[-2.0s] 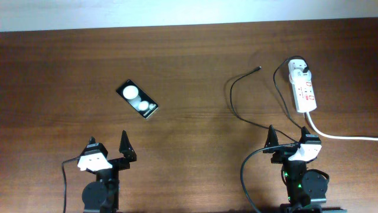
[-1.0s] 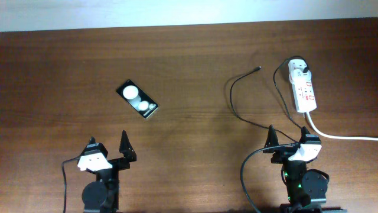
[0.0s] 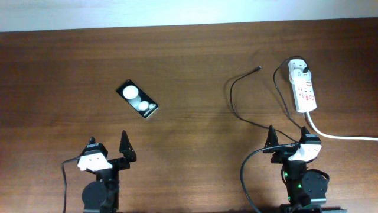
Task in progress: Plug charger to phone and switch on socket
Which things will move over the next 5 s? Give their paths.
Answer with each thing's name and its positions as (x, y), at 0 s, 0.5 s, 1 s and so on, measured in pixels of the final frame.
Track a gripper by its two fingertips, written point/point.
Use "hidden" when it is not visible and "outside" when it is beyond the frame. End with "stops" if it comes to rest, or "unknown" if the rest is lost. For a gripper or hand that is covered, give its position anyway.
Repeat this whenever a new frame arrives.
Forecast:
black smartphone: (137, 99) (137, 99) (137, 99) (137, 99) (137, 99) (137, 99) (137, 99) (137, 102) (133, 101) (135, 100) (159, 112)
robot's left gripper: (94, 139)/(123, 132) (90, 132)/(120, 127) (83, 99)/(117, 91) (92, 69)/(122, 53) (125, 95)/(147, 80) (125, 102)/(145, 87) (127, 107)/(144, 93) (130, 107)/(145, 95) (125, 98)/(142, 86) (110, 109)/(132, 97) (149, 112)/(164, 101)

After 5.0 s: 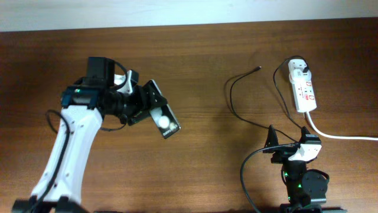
black smartphone: (159, 112) (188, 112) (188, 112) (188, 112) (188, 112) (188, 112) (194, 110) (199, 107) (197, 106) (181, 107) (174, 108)
robot's left gripper: (149, 112)/(164, 101) (185, 117)/(188, 99) (186, 117)/(187, 98) (186, 117)/(187, 98) (186, 118)/(188, 99) (186, 118)/(188, 99) (185, 117)/(187, 99) (138, 119)/(152, 103) (114, 145)/(119, 125) (175, 122)/(166, 104) (174, 102)/(168, 94)
robot's right gripper: (271, 126)/(302, 128) (271, 126)/(302, 128) (269, 127)/(299, 127) (236, 153)/(242, 147) (217, 106)/(242, 103) (177, 122)/(203, 115) (190, 116)/(191, 115) (214, 104)/(214, 104) (208, 109)/(208, 109) (188, 102)/(189, 103) (180, 110)/(181, 110)

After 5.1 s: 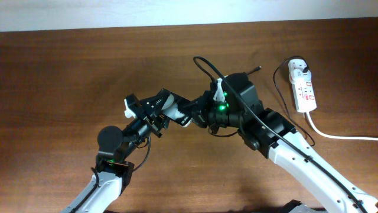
black smartphone: (174, 108) (171, 111) (172, 125) (184, 106) (184, 120) (183, 120) (183, 120) (183, 121) (185, 118) (190, 110) (194, 101)
black charger cable: (272, 107) (272, 107) (272, 107) (272, 107) (272, 107) (272, 108) (272, 112) (272, 118) (271, 125) (265, 132) (261, 138)
robot's left gripper: (174, 102)/(168, 94) (172, 100)/(172, 99) (172, 121)/(172, 121) (185, 101)/(185, 101) (186, 118)/(186, 118) (186, 118)/(186, 118) (185, 118)/(186, 117) (185, 118)/(186, 117) (185, 117)/(186, 117) (194, 106)/(194, 106) (200, 92)/(200, 92)
robot's right gripper: (181, 109)/(181, 109) (178, 106)/(178, 106) (218, 118)/(229, 124) (253, 126)/(282, 138) (239, 86)/(266, 98) (239, 72)/(255, 81) (233, 107)/(238, 108) (235, 98)/(239, 98) (241, 102)/(241, 102) (226, 134)/(226, 134) (221, 156)/(221, 156)

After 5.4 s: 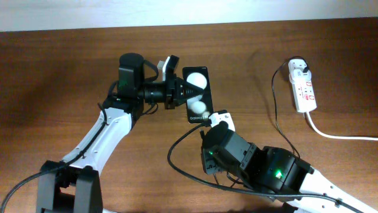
black smartphone: (198, 95) (198, 95) (198, 95) (198, 95) (198, 95) (198, 95) (197, 94) (197, 93) (196, 93) (191, 91) (197, 95)
robot's right gripper: (205, 147)/(205, 147) (206, 148)/(206, 148) (202, 143)/(202, 143) (202, 141)/(202, 141) (202, 144)/(202, 144) (204, 142)/(204, 142) (204, 142)/(204, 141) (203, 140)/(203, 140) (201, 138)/(201, 138) (193, 133)/(193, 133) (207, 133)/(224, 132)

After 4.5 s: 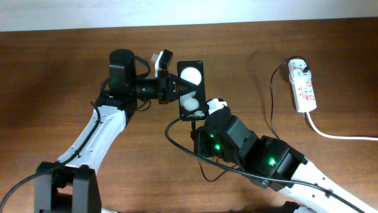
black smartphone: (191, 91) (197, 95) (196, 90) (194, 90) (199, 89) (204, 88) (197, 98) (190, 105) stops
robot's left gripper: (196, 88)/(196, 88) (202, 93)/(202, 93) (200, 85)/(200, 85) (199, 87)/(199, 87) (199, 84)/(199, 83) (210, 80)/(210, 80) (199, 98)/(200, 98) (189, 104)/(197, 101) (181, 100)/(201, 93) (126, 86)/(155, 82) (71, 186)/(112, 184)
robot's right gripper: (193, 133)/(193, 133) (207, 133)/(224, 132) (199, 136)/(211, 136) (197, 130)/(197, 130) (222, 142)/(243, 139) (235, 153)/(257, 149) (237, 156)/(259, 152) (239, 157)/(261, 154) (235, 158)/(266, 153) (242, 148)/(275, 145) (240, 118)/(273, 125)

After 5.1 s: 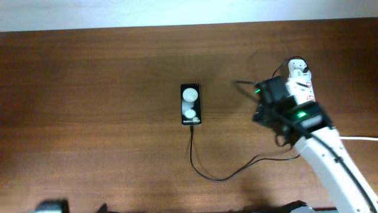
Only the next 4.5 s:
robot's left gripper: (65, 201)/(108, 199) outside outside outside outside outside outside outside outside outside
robot's right gripper: (265, 111)/(297, 123) (338, 78)/(339, 79) (312, 82)/(312, 82) (307, 83)/(307, 84) (313, 79)/(313, 79) (309, 83)/(309, 83) (301, 87)/(301, 87) (343, 90)/(343, 91) (321, 80)/(321, 80) outside

